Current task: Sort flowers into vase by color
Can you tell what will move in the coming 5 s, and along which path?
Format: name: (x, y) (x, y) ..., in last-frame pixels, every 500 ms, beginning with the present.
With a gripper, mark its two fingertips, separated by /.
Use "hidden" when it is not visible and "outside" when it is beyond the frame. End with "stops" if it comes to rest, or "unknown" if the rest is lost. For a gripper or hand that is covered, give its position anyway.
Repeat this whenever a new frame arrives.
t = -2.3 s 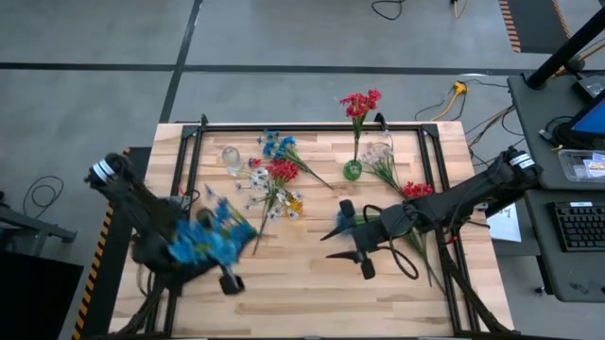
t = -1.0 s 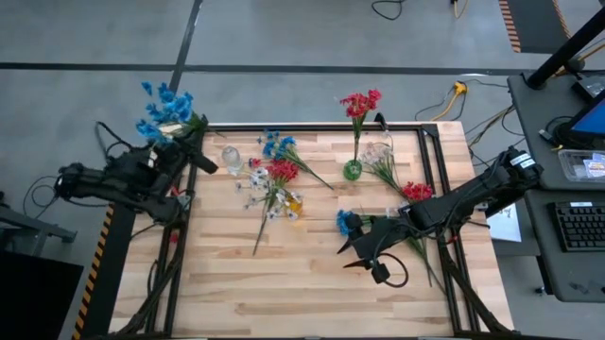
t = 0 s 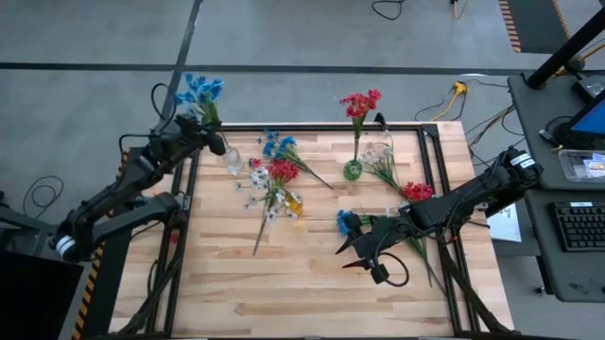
blue flower bunch: (205, 110) (214, 118) (223, 130) stops
red flower bunch: (274, 195) (274, 195) (274, 195) (274, 195) (274, 195) (274, 195) (274, 195) (274, 195) (274, 195) (279, 197) (285, 200)
robot's left gripper: (219, 122)/(219, 122) (221, 127)/(221, 127) (222, 135)/(227, 138) (216, 150)/(222, 153) (220, 164)/(226, 167) (229, 188)/(234, 192) (238, 208)/(242, 213) (254, 220)/(260, 227) (259, 224)/(267, 232) (260, 225)/(264, 228) (262, 226)/(262, 226)
robot's right gripper: (342, 266)/(337, 255) (342, 266)/(337, 255) (342, 267)/(337, 255) (342, 267)/(337, 255) (342, 267)/(337, 255) (348, 265)/(343, 253) (356, 263)/(352, 252) stops

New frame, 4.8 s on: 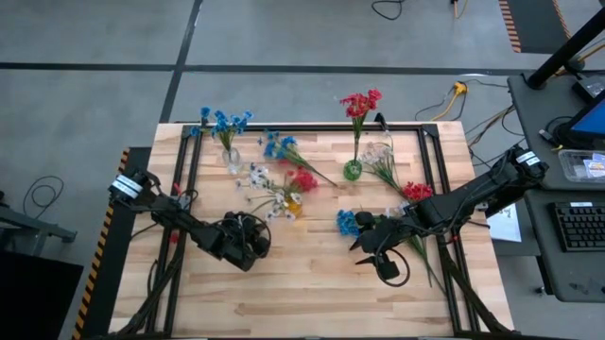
red flower bunch: (287, 200) (283, 200) (258, 226) (249, 247) (306, 245) (365, 242) (391, 244) (393, 248) (389, 243) (389, 239) (387, 228)
robot's left gripper: (262, 226)/(262, 226) (253, 227)/(253, 227) (219, 227)/(219, 227) (199, 274)/(199, 274) (251, 264)/(251, 264) (306, 267)/(306, 267) (336, 265)/(336, 265) (332, 262)/(332, 262) (327, 256)/(327, 256) (329, 249)/(329, 249) (329, 247)/(329, 247)
robot's right gripper: (356, 263)/(351, 252) (356, 263)/(351, 252) (356, 263)/(351, 252) (356, 264)/(351, 252) (356, 269)/(351, 256) (347, 270)/(344, 256) (352, 267)/(348, 254) (358, 260)/(355, 249) (353, 254)/(350, 240) (351, 257)/(347, 237) (347, 247)/(345, 232)

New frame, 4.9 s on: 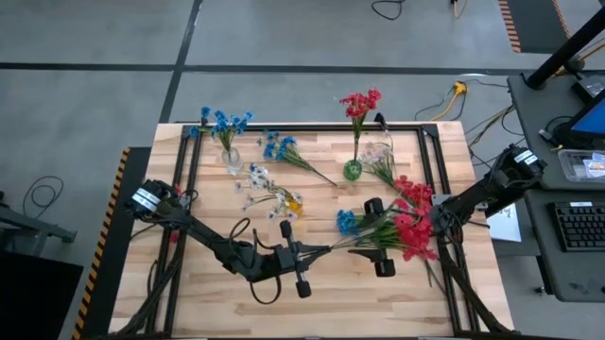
red flower bunch: (389, 230) (381, 221) (376, 195) (374, 141) (369, 138) (367, 138) (365, 138) (365, 138) (365, 138) (352, 144) (344, 148)
robot's left gripper: (329, 247)/(329, 247) (328, 245)/(331, 254) (317, 262)/(319, 276) stops
robot's right gripper: (348, 250)/(345, 232) (344, 241)/(344, 241) (355, 182)/(355, 182) (362, 145)/(362, 145) (359, 142)/(359, 142) (358, 142)/(358, 142) (357, 143)/(357, 143) (355, 145)/(355, 145) (357, 147)/(359, 144) (358, 155)/(367, 145) (371, 175)/(381, 165)

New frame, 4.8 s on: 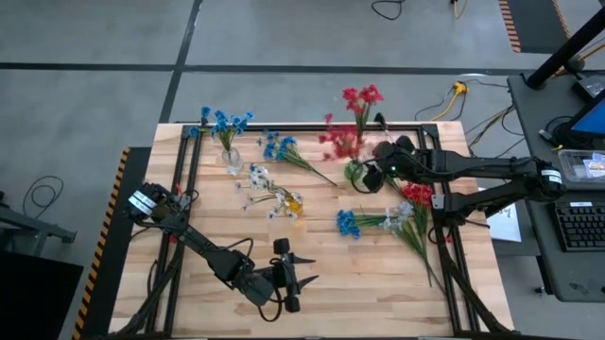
blue flower bunch: (366, 222) (366, 222) (366, 222) (366, 223) (365, 223) (364, 216) (370, 222) (371, 244) (356, 253) (344, 253) (327, 247)
robot's left gripper: (316, 261)/(318, 274) (316, 261)/(318, 274) (316, 261)/(318, 274) (316, 261)/(318, 274) (316, 261)/(318, 274) (316, 261)/(319, 274) (326, 249)/(329, 263) (334, 250)/(337, 271) (335, 249)/(338, 269) (335, 258)/(335, 260) (325, 264)/(325, 265)
robot's right gripper: (366, 164)/(376, 153) (374, 191)/(382, 181) (376, 225)/(379, 211) (370, 226)/(372, 213) (369, 223)/(369, 221) (367, 218)/(367, 217) (368, 226)/(368, 226) (354, 250)/(354, 250) (333, 260)/(333, 259) (328, 255)/(327, 250) (351, 250)/(345, 233)

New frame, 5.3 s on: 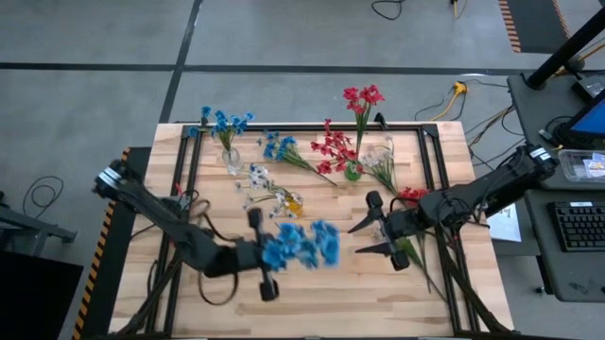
blue flower bunch: (302, 245) (237, 168) (193, 106) (209, 113) (224, 123) (228, 121) (228, 116) (232, 117) (231, 119) (232, 122) (249, 129)
robot's left gripper: (304, 244)/(304, 245) (247, 173)/(248, 174) (213, 126)/(214, 126) (218, 126)/(218, 126) (235, 143)/(236, 143) (232, 131)/(232, 131) (233, 124)/(233, 124) (236, 126)/(236, 126) (236, 129)/(236, 129) (236, 132)/(237, 133) (235, 131)/(240, 139)
robot's right gripper: (355, 250)/(349, 233) (345, 248)/(340, 232) (344, 247)/(340, 231) (341, 238)/(339, 222) (339, 216)/(341, 200) stops

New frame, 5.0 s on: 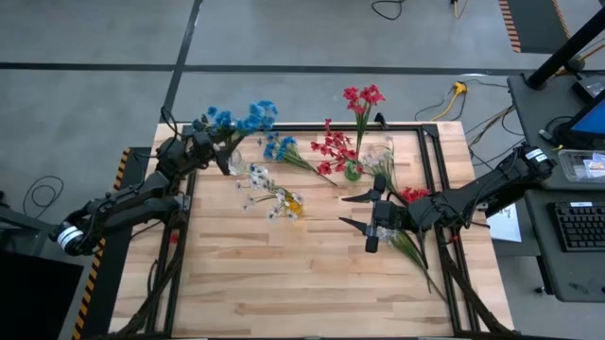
robot's left gripper: (235, 131)/(240, 139) (237, 135)/(243, 144) (237, 134)/(242, 143) (234, 138)/(240, 146) (232, 139)/(237, 150) (236, 145)/(240, 156) (242, 141)/(248, 153) (242, 135)/(249, 146) (242, 132)/(248, 140) (244, 135)/(244, 135) (240, 135)/(240, 135)

